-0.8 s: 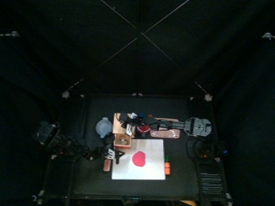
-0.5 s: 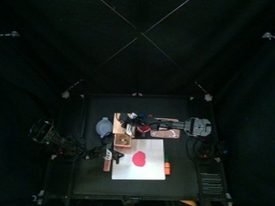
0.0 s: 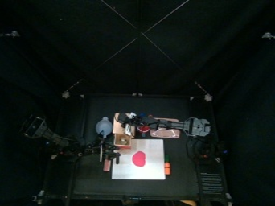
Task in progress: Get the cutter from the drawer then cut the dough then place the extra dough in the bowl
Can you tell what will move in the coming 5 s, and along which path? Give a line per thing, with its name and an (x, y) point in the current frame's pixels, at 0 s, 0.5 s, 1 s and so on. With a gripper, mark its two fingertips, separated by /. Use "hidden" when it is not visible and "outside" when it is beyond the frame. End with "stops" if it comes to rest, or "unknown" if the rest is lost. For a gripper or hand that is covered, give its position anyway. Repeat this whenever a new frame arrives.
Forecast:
robot's left gripper: (118, 146)/(118, 154) (115, 140)/(114, 151) (110, 135)/(109, 146) (110, 135)/(109, 146) (108, 137)/(107, 147) (108, 139)/(107, 149) stops
robot's right gripper: (122, 131)/(122, 130) (120, 135)/(120, 134) (124, 142)/(124, 136) (123, 145)/(123, 137) (121, 144)/(121, 136) (121, 143)/(121, 136) (121, 143)/(122, 136) (121, 141)/(121, 138) (118, 140)/(119, 136) (119, 138)/(120, 134) (126, 142)/(127, 139)

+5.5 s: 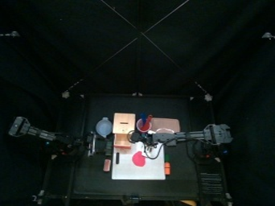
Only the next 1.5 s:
metal cookie cutter: (143, 148) (155, 155) (157, 158) (157, 158)
robot's left gripper: (108, 140)/(107, 150) (109, 133)/(109, 143) (109, 126)/(111, 136) (109, 123)/(111, 132)
robot's right gripper: (145, 149)/(146, 146) (154, 157)/(155, 154) (156, 159)/(157, 156) (156, 160)/(156, 157)

